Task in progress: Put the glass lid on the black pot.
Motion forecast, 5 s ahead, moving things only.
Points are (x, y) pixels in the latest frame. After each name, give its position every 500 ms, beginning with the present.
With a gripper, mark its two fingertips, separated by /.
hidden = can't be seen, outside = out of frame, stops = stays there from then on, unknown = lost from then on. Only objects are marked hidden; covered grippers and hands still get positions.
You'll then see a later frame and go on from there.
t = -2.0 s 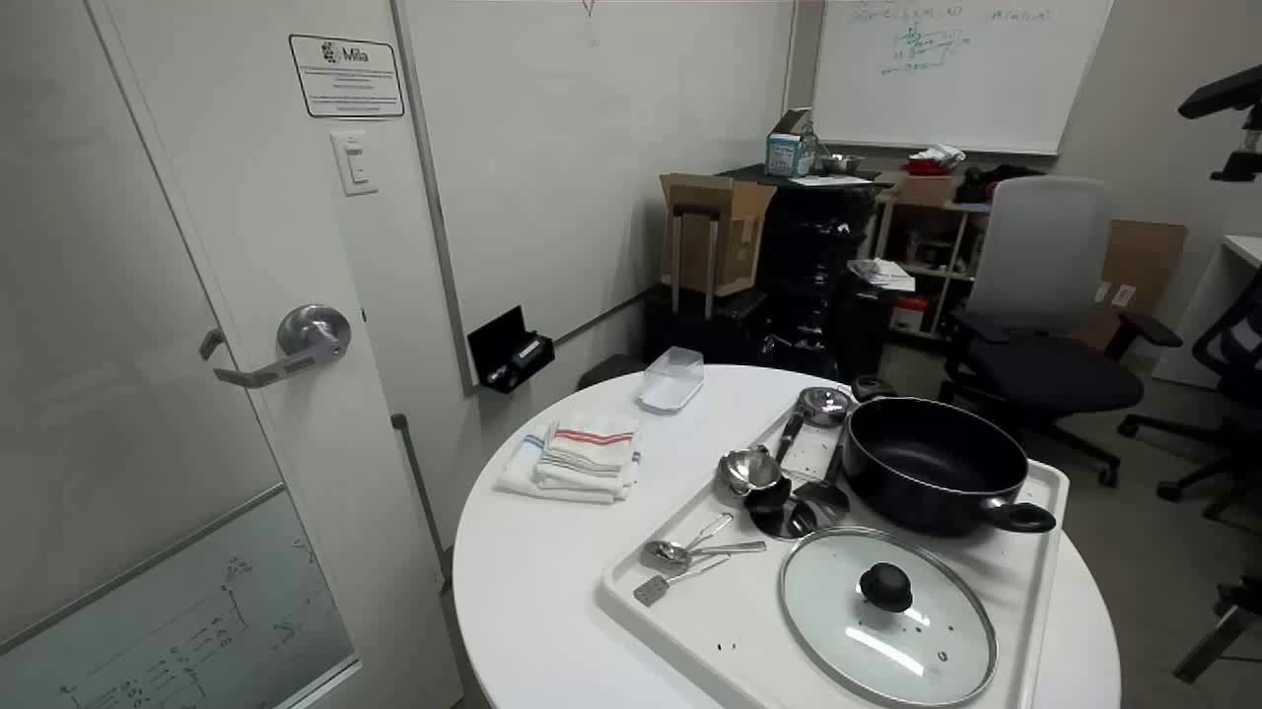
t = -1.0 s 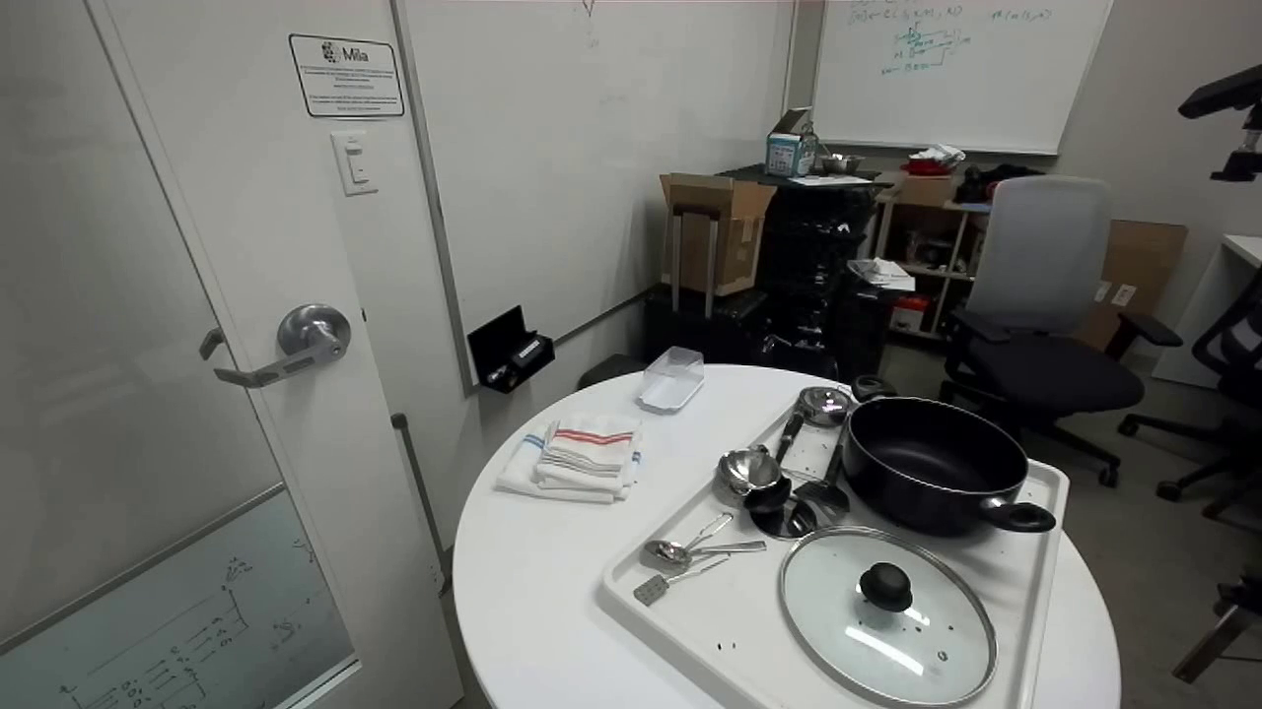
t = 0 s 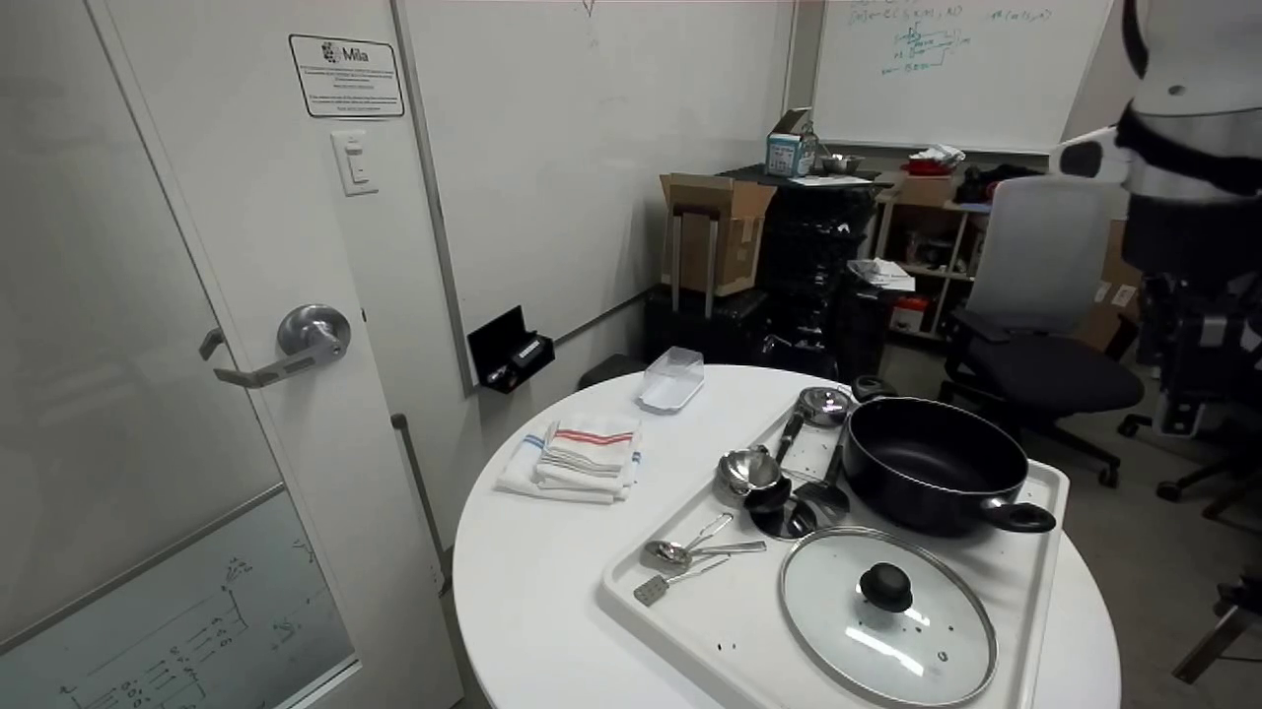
glass lid with black knob: (887, 613) (887, 613) (887, 613) (887, 613) (887, 613) (887, 613) (887, 612) (884, 609) (887, 609) (913, 601) (939, 573)
gripper: (1145, 361)/(1163, 425) (1073, 390)/(1100, 454) (1006, 415)/(1034, 473) (951, 454)/(979, 510) (915, 492)/(942, 549) (884, 517)/(908, 572) (876, 544)/(901, 600) (884, 562)/(899, 595) (887, 563)/(900, 593) (906, 554)/(924, 586) (931, 521)/(953, 554)

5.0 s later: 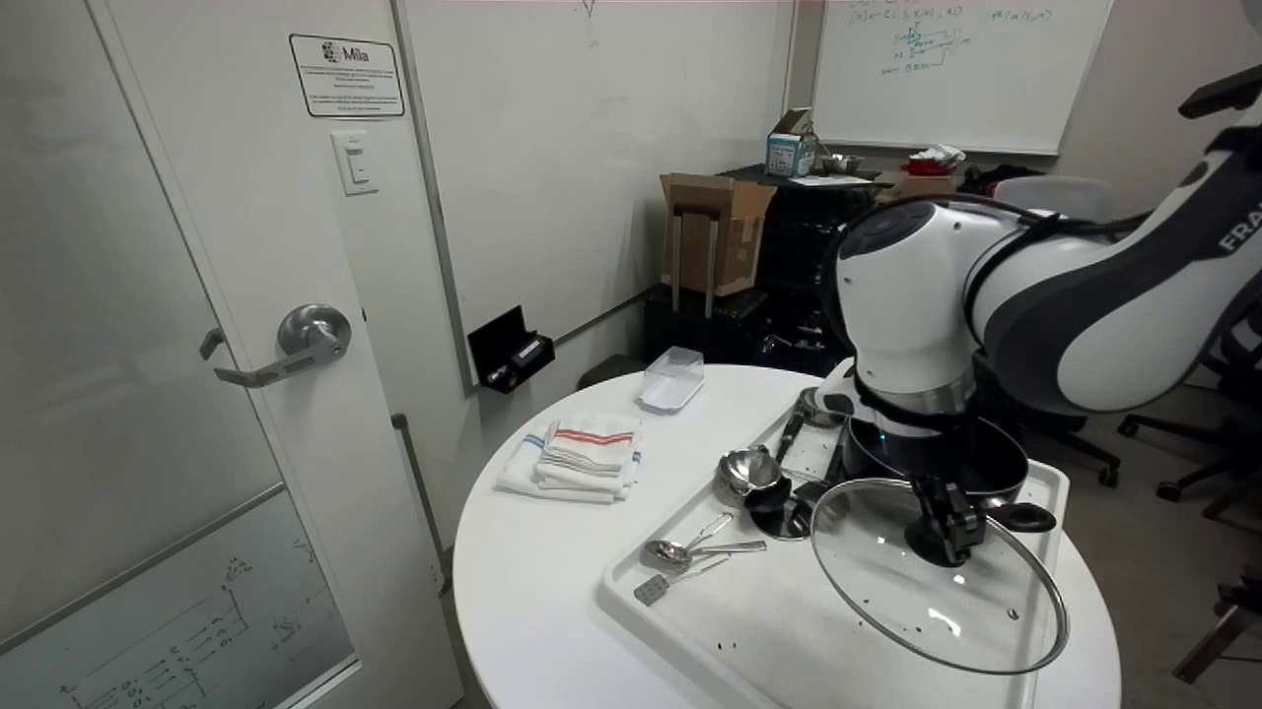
glass lid with black knob: (939, 573) (935, 504) (935, 453) (938, 415) (936, 412) (934, 418) (931, 423) (938, 425) (942, 427) (940, 430) (938, 436)
gripper: (931, 521)/(953, 554) (934, 458)/(950, 487) (943, 412)/(948, 434) (950, 379)/(947, 395) (956, 371)/(948, 383) (943, 385)/(930, 397) (944, 398)/(929, 409) (958, 399)/(941, 409) (960, 402)/(943, 411) (958, 405)/(940, 415) (952, 410)/(935, 420)

